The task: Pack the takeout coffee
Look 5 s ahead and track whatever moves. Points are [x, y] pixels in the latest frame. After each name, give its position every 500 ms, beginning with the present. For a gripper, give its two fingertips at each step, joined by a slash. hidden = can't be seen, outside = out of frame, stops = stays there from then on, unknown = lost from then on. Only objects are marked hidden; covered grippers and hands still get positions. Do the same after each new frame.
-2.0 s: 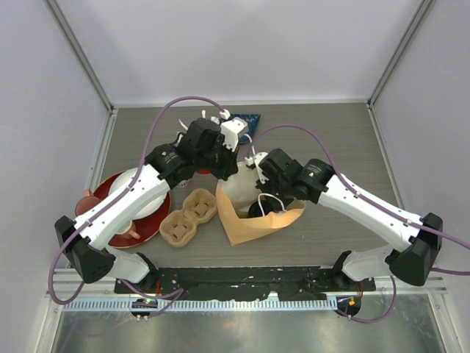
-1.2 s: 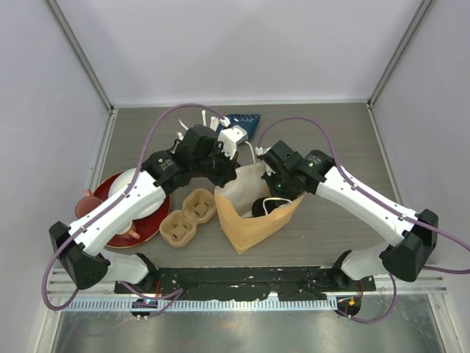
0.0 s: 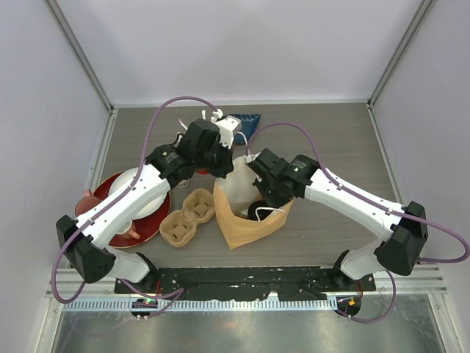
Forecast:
coffee cup with black lid: [259, 216] [259, 215] [259, 215] [258, 215] [261, 214] [264, 214] [268, 211] stops
robot's left gripper: [231, 166]/[232, 166] [235, 169]/[236, 169] [236, 171]/[237, 171] [237, 171]/[237, 171] [236, 172]/[237, 172] [234, 177]/[234, 178] stops
robot's right gripper: [272, 208]/[272, 207] [272, 204]/[272, 204] [270, 204]/[270, 204] [270, 204]/[270, 204] [273, 204]/[273, 204] [277, 205]/[277, 204] [285, 199]/[286, 199] stops

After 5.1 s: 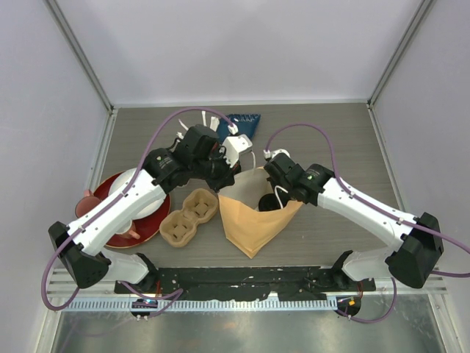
robot's left gripper: [233, 181]/[233, 181] [236, 182]/[236, 182] [238, 182]/[238, 182] [235, 183]/[235, 183] [232, 183]/[232, 184] [232, 185]/[232, 185] [232, 185]/[233, 185] [232, 184]/[233, 186] [229, 182]/[234, 192] [228, 176]/[236, 192] [225, 168]/[235, 189]
robot's right gripper: [282, 200]/[283, 200] [269, 207]/[289, 198] [268, 204]/[290, 194] [261, 193]/[284, 181] [256, 188]/[276, 173] [260, 179]/[281, 165] [264, 172]/[287, 160] [265, 171]/[288, 159] [265, 171]/[289, 159] [267, 169]/[293, 157] [283, 129]/[315, 124]

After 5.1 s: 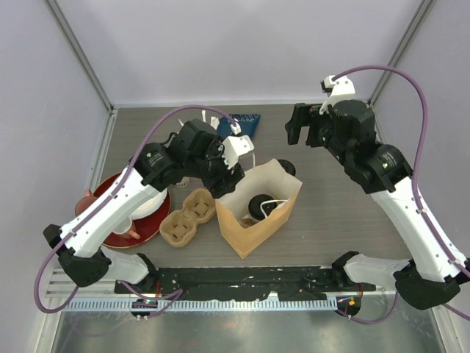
brown paper bag: [255, 209] [251, 210] [243, 212] [236, 213] stops
coffee cup with black lid: [260, 211] [258, 212] [252, 214] [245, 215] [239, 215] stops
coffee cup with black lid: [281, 176] [281, 176] [281, 176] [281, 176] [281, 176] [282, 176] [282, 175] [289, 160] [281, 141] [264, 166] [242, 190]
robot's left gripper: [224, 169]/[235, 189] [231, 185]/[231, 185] [218, 192]/[218, 192] [210, 190]/[210, 191] [204, 190]/[204, 190] [204, 190]/[204, 191] [204, 191]/[205, 191] [207, 192]/[207, 192] [210, 191]/[210, 191] [208, 188]/[211, 192] [198, 189]/[204, 199]
robot's right gripper: [287, 126]/[318, 122] [298, 132]/[323, 131] [290, 154]/[304, 153] [282, 160]/[297, 155] [270, 168]/[281, 163] [270, 168]/[277, 166] [274, 168]/[276, 167] [285, 162]/[285, 161] [282, 133]/[283, 133] [264, 162]/[265, 162] [246, 191]/[246, 190]

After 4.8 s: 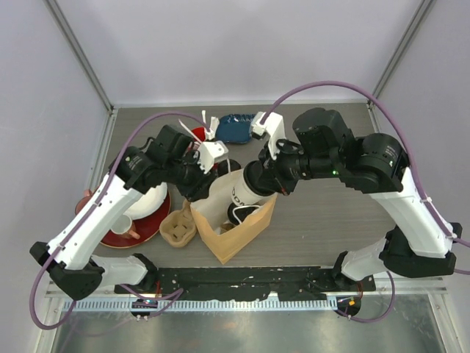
brown paper bag: [234, 213] [233, 213] [233, 214] [234, 214] [234, 215] [234, 216] [236, 216] [239, 217] [239, 217] [239, 218] [239, 223]
coffee cup with black lid: [241, 217] [241, 217] [242, 218] [244, 218] [245, 219] [246, 219] [247, 220] [250, 221] [251, 221] [251, 223] [251, 232]
coffee cup with black lid: [253, 184] [224, 204] [220, 220] [213, 223] [216, 227] [216, 230] [216, 231] [217, 231] [217, 231] [217, 232] [217, 237]
robot's left gripper: [202, 185]/[208, 195] [199, 198]/[200, 199] [204, 201]/[204, 201] [206, 201]/[206, 201] [206, 200]/[207, 200] [207, 199]/[207, 199] [209, 196]/[209, 197] stops
robot's right gripper: [256, 183]/[256, 182] [222, 201]/[222, 200] [221, 226]/[221, 225] [212, 226]/[212, 226] [219, 234]/[219, 234] [217, 237]/[217, 236] [220, 238]/[220, 237] [219, 237]/[219, 237] [218, 237]/[218, 236] [218, 241]/[218, 236] [226, 245]/[227, 223]

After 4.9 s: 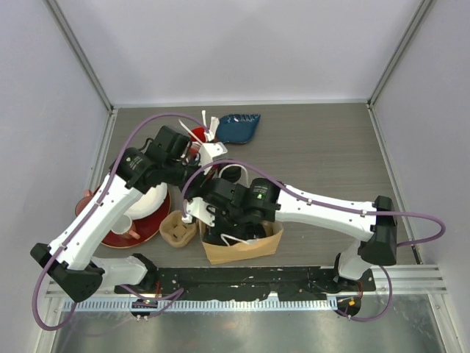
robot's left gripper: [211, 196]/[211, 196] [212, 196]/[212, 196] [212, 196]/[212, 196] [212, 196]/[212, 196] [211, 196]/[212, 196] [209, 193]/[212, 198] [205, 179]/[215, 196] [196, 163]/[209, 185] [166, 131]/[182, 141] [184, 136]/[189, 138] [186, 137]/[192, 140]
robot's right gripper: [225, 245]/[225, 223] [225, 234]/[227, 208] [229, 206]/[239, 180] [281, 153]/[310, 143] [296, 154]/[325, 151] [292, 157]/[320, 153] [290, 159]/[317, 154] [288, 159]/[315, 154] [287, 161]/[313, 155] [288, 165]/[313, 158] [287, 166]/[313, 159]

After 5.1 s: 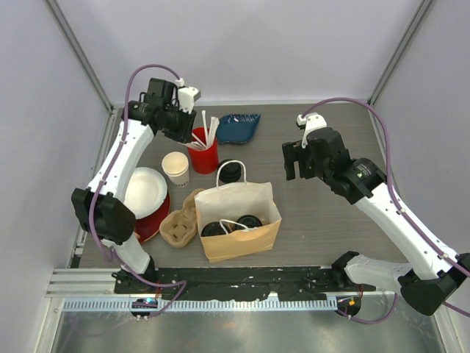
white wrapped straw: [195, 136] [195, 136] [196, 136] [196, 136] [196, 136] [197, 137] hidden hidden [189, 133] [187, 129] [190, 120]
robot's left gripper: [186, 137]/[191, 140] [183, 137]/[191, 140] [185, 139]/[190, 141] [186, 140]/[187, 141] [185, 141]/[189, 144] [188, 147]/[193, 150] [191, 150]/[198, 154] [191, 152]/[191, 152] [179, 140]/[180, 140] [182, 139]/[182, 140] [176, 136]/[176, 137]
robot's right gripper: [287, 166]/[313, 159] [285, 167]/[310, 159] [283, 169]/[308, 160] [283, 170]/[308, 161] [283, 170]/[308, 161] [283, 170]/[308, 161] [283, 171]/[307, 161] [283, 171]/[307, 161] [282, 167]/[306, 155] [279, 164]/[301, 150] [223, 140]/[237, 111]

